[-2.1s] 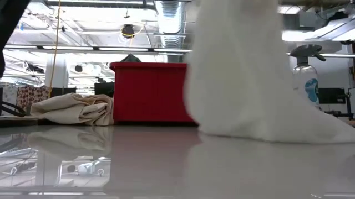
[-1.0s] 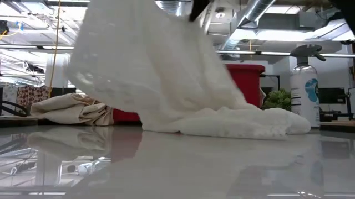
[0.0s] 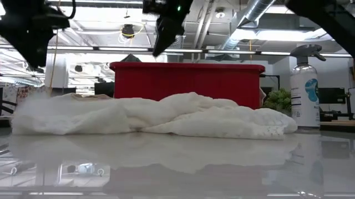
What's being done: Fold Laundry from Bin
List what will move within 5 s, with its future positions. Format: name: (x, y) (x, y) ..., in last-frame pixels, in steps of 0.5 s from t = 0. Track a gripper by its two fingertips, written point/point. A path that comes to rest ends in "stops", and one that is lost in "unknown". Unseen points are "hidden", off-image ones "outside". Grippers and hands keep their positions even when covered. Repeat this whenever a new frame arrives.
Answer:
white shirt: (153, 117) (153, 117) (153, 117) (153, 117) (196, 108) (209, 113) (202, 120) (196, 121) (188, 107) (180, 88) (172, 69)
robot's left gripper: (36, 68)/(43, 67) (78, 57)/(81, 45) (78, 71)/(75, 62) (82, 68)/(78, 61) (71, 90)/(64, 81) (49, 99)/(30, 84) (66, 80)/(32, 64) (57, 126)/(24, 123) (43, 50)/(43, 50) outside outside
robot's right gripper: (156, 54)/(155, 53) (209, 10)/(200, 24) (247, 85)/(232, 93) (244, 136)/(235, 134) (279, 78)/(278, 79) outside outside outside outside outside outside

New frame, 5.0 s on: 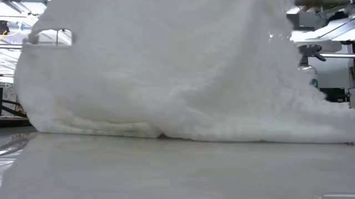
white shirt: (172, 69) (187, 63) (181, 67) (177, 94) (164, 125) (161, 132) (161, 132) (161, 132) (162, 129) (164, 122) (166, 115)
robot's left gripper: outside outside outside outside outside outside (111, 26)/(115, 14) (120, 82)/(127, 73) (121, 113)/(128, 106) (118, 123)/(120, 120) (117, 72)/(117, 72)
robot's right gripper: outside outside (271, 2)/(271, 2) outside outside (348, 57)/(331, 60) (253, 62)/(253, 62) (241, 88)/(240, 89) (247, 120)/(242, 120) (246, 123)/(246, 123) (256, 84)/(256, 84)

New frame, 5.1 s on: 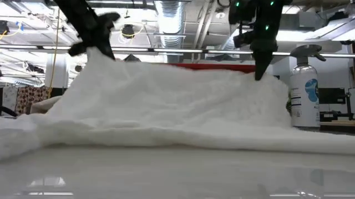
white shirt: (166, 113) (158, 124) (155, 126) (155, 127) (155, 127) (155, 127) (171, 122) (188, 118) (194, 117) stops
robot's left gripper: (114, 60)/(114, 60) (98, 79)/(100, 78) (106, 56)/(111, 49) (71, 14)/outside (65, 6)/outside (60, 12)/outside (63, 12)/outside (44, 0)/outside (0, 49)/outside outside (41, 47)/(38, 23)
robot's right gripper: (258, 79)/(258, 79) (252, 101)/(252, 100) (257, 76)/(252, 82) (352, 56)/(330, 69) outside outside outside outside outside stops

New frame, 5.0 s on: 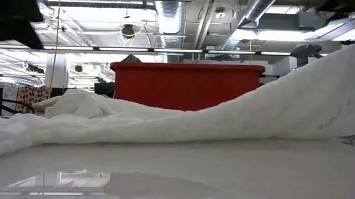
white shirt: (194, 118) (194, 119) (194, 119) (194, 119) (192, 116) (182, 98) (174, 82) (173, 76) (171, 71) (171, 64) (182, 55)
robot's left gripper: (41, 47)/(38, 23) (68, 77)/(56, 60) (72, 104)/(61, 102) (76, 104)/(61, 104) (72, 126)/(52, 134) (53, 142)/(53, 142) (66, 16)/(66, 16) outside outside outside outside

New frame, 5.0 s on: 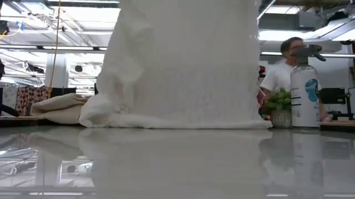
white shirt: (182, 55) (172, 63) (172, 61) (172, 60) (175, 53) (182, 45) (173, 60) (174, 64) (171, 67) (186, 78) (175, 44)
robot's left gripper: outside outside outside outside outside outside outside outside outside (127, 8)/(127, 8) outside
robot's right gripper: outside (276, 4)/(276, 5) outside outside outside outside outside outside outside (256, 9)/(256, 9) outside

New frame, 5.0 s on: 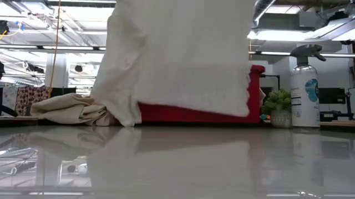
white shirt: (175, 44) (186, 54) (180, 58) (175, 65) (175, 70) (173, 90) (164, 149) (164, 149) (164, 149) (164, 149) (166, 148)
robot's left gripper: outside outside outside outside outside outside outside (116, 26)/(118, 18) (101, 29)/(103, 16) (109, 40)/(114, 28) (109, 47)/(114, 35)
robot's right gripper: outside outside outside outside outside outside outside (237, 38)/(240, 38) (226, 99)/(229, 97) (242, 122)/(242, 122) (282, 125)/(282, 125)

